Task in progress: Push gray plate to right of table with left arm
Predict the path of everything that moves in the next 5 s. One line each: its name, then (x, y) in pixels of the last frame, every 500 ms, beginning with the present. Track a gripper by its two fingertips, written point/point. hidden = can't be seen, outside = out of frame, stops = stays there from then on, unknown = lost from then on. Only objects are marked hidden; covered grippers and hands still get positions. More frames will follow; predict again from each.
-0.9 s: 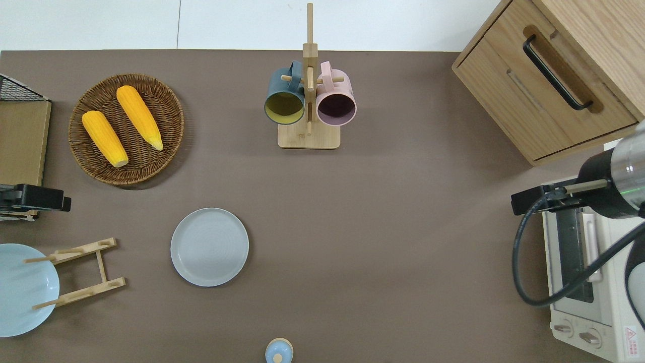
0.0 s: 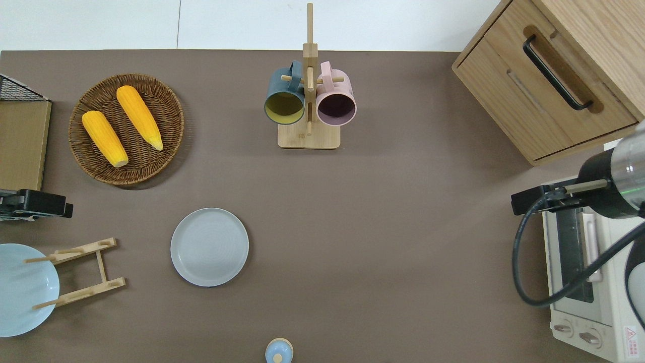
gray plate: (210, 247) (210, 247) (210, 247) (210, 247) (210, 247) (210, 247) (211, 247) (213, 248) (214, 248) (230, 249) (269, 244)
robot's left gripper: (69, 212)/(16, 213) (78, 217)/(26, 218) (107, 219)/(61, 220) (151, 220)/(109, 223) (170, 238)/(132, 240) (187, 252)/(151, 253) (194, 255)/(160, 257) (185, 254)/(175, 255) (181, 253)/(179, 253) (198, 251)/(196, 251) (235, 246)/(233, 246)

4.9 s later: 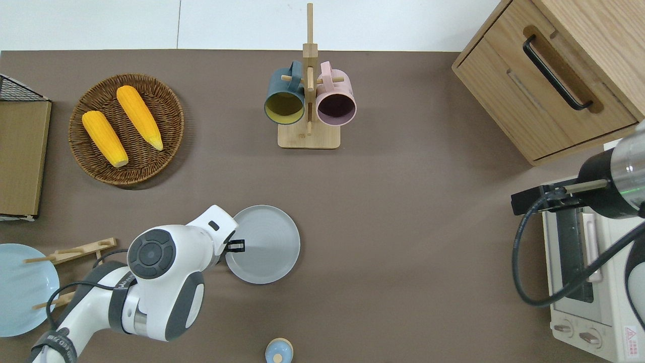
gray plate: (262, 244) (312, 242) (350, 243) (387, 245) (417, 246) (422, 247) stops
robot's left gripper: (230, 246)/(228, 247) (278, 246)/(276, 246) (320, 248)/(318, 248) (357, 249)/(355, 250) (385, 254)/(383, 255) (396, 250)/(378, 254) (392, 240)/(358, 248) (363, 230)/(327, 236) (323, 223)/(285, 226) (255, 221)/(215, 220) (196, 210)/(153, 209)

